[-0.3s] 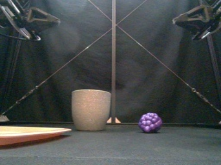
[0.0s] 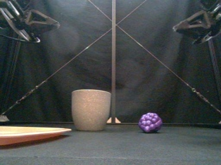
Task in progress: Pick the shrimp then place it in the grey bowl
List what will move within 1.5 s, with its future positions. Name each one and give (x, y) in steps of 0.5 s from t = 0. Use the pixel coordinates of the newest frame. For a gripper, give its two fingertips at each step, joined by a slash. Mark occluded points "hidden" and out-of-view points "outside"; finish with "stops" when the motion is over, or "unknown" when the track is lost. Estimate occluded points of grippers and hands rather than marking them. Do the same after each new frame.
left gripper: (59, 25)/(58, 27) (59, 27)/(58, 29) (58, 30)/(57, 32) (58, 31)/(57, 33)
right gripper: (173, 28)/(174, 30) (202, 45)/(210, 45) (200, 71)/(220, 71) (215, 106)/(220, 105)

